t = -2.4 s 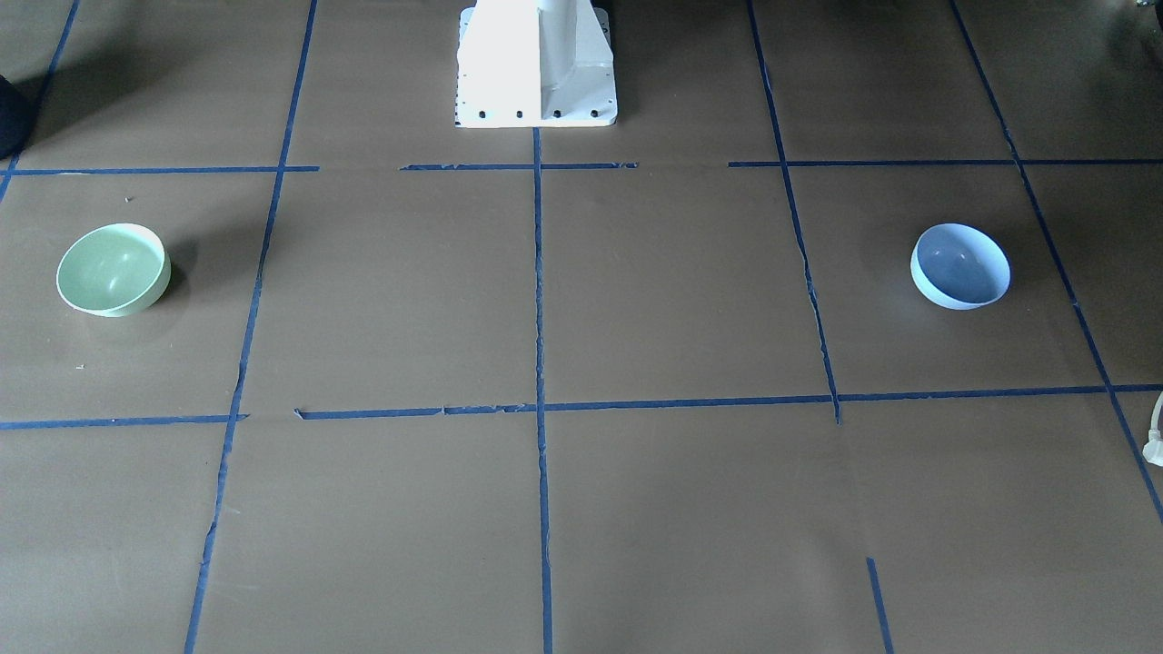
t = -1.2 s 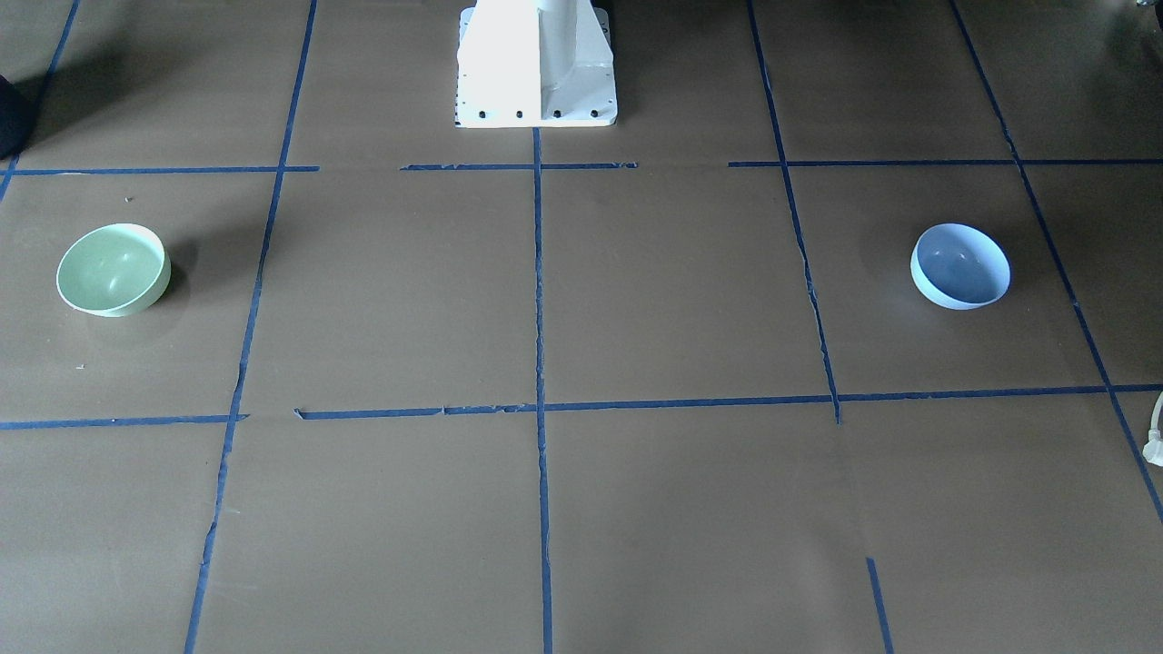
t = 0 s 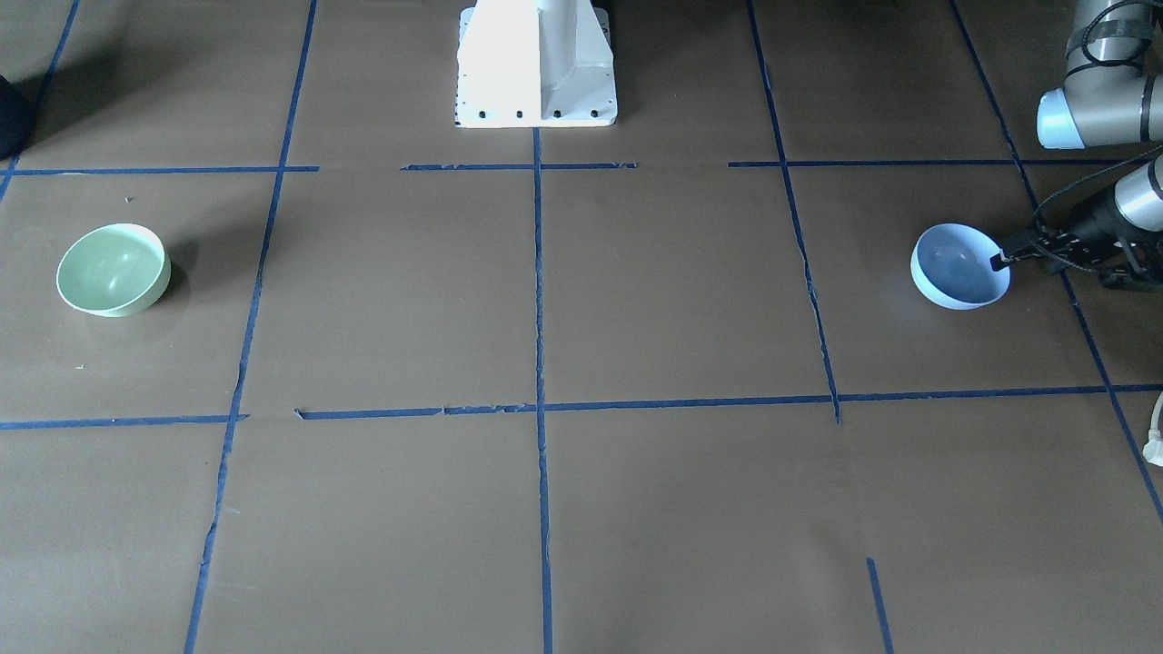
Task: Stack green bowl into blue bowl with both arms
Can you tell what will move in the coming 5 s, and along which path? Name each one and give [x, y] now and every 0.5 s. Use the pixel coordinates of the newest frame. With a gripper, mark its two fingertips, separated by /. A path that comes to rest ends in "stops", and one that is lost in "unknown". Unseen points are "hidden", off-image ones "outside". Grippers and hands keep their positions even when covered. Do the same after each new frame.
blue bowl: [959, 267] [885, 271] [810, 276] [725, 276] [630, 272] [538, 269] stops
robot's left gripper: [1038, 270]/[988, 266] [997, 273]/[964, 270] [916, 286]/[913, 286] [677, 281]/[674, 281] [584, 276]/[581, 276] [574, 274]/[571, 274] [589, 271]/[559, 269] [645, 256]/[597, 250] [670, 255]/[622, 249] [678, 257]/[630, 252] [678, 258]/[631, 253]
robot's right gripper: outside outside outside outside outside outside outside outside [58, 274]/outside [107, 278]/[50, 288] [105, 281]/[58, 288]

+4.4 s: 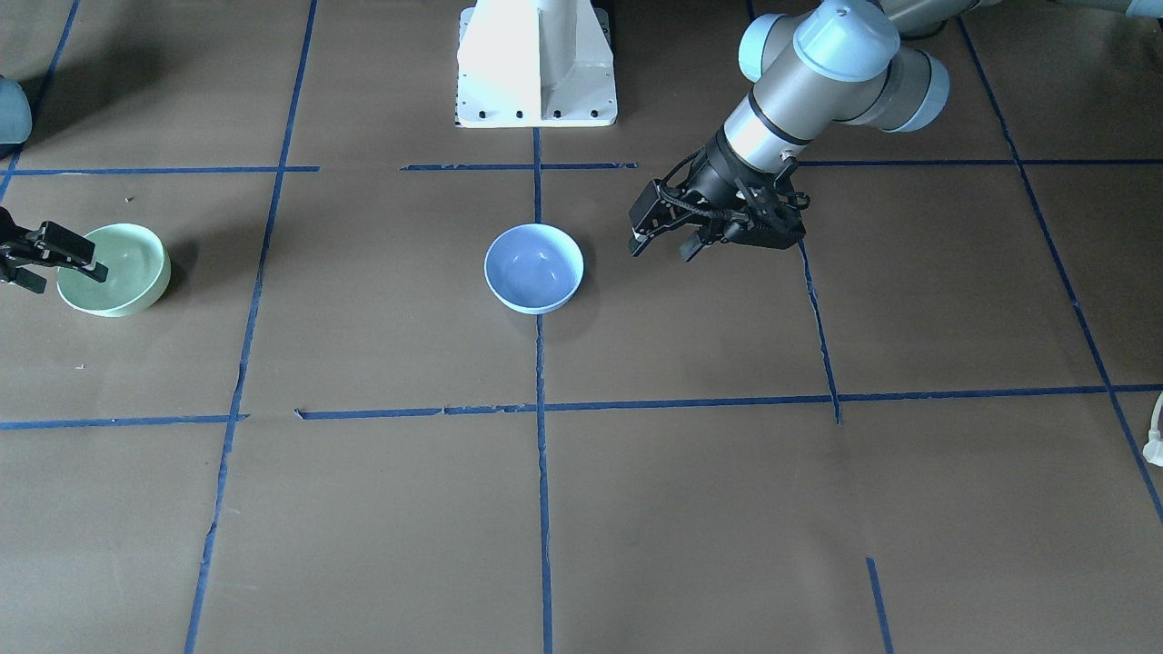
green bowl: [113, 271] [115, 270] [118, 269] [226, 261] [363, 251] [500, 241] [535, 243] [536, 249] [535, 260] stops
robot's left gripper: [678, 257]/[630, 252] [678, 258]/[631, 253] [679, 258]/[631, 253] [682, 251]/[634, 244] [696, 248]/[647, 238] [697, 247]/[647, 236] [696, 244]/[646, 232] [696, 244]/[646, 232] [696, 244]/[646, 233] [718, 246]/[669, 237] [849, 268]/[798, 259]
robot's right gripper: [104, 277]/[47, 288] [106, 280]/[56, 288] [89, 282]/[80, 283] [160, 272]/[157, 273] [408, 256]/[406, 257] [498, 248]/[495, 248] [501, 254]/[498, 254] [502, 259]/[500, 259] [511, 264]/[491, 265] [478, 256]/[423, 259] [222, 283]/[163, 289]

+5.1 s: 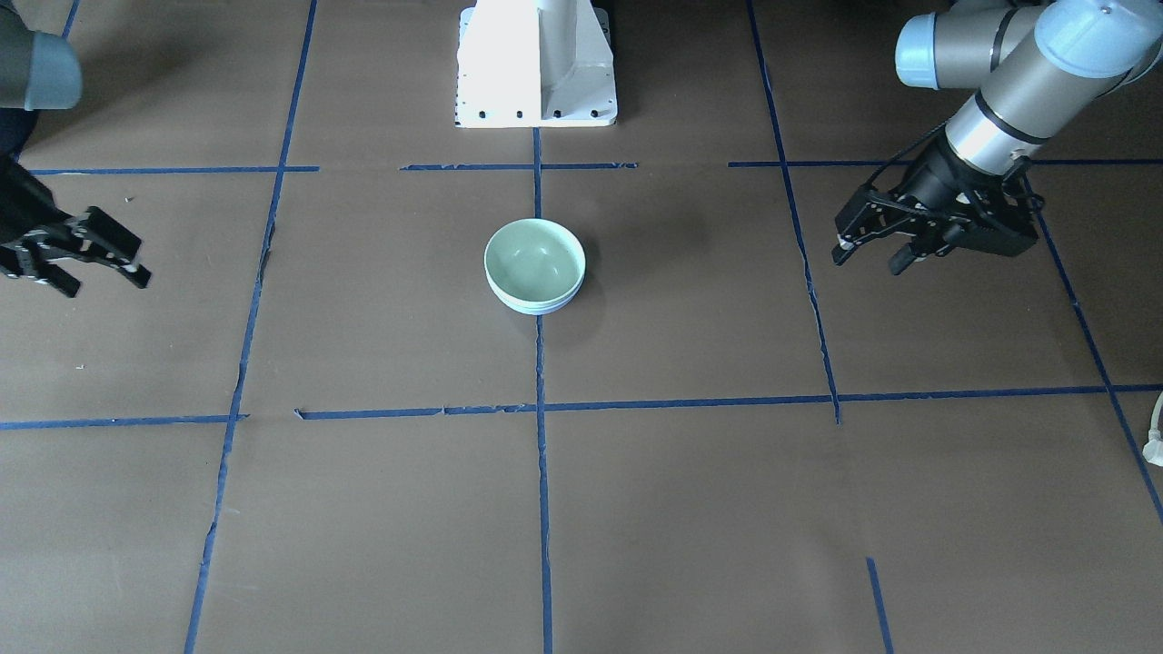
robot's left gripper: [884, 270]/[832, 261] [1054, 266]/[996, 253] outside/[1139, 227] outside outside outside/[1161, 202] outside/[1159, 196] outside/[1156, 194] outside/[1160, 195] stops
robot's right gripper: [156, 284]/[92, 292] outside outside outside outside outside outside outside outside outside outside

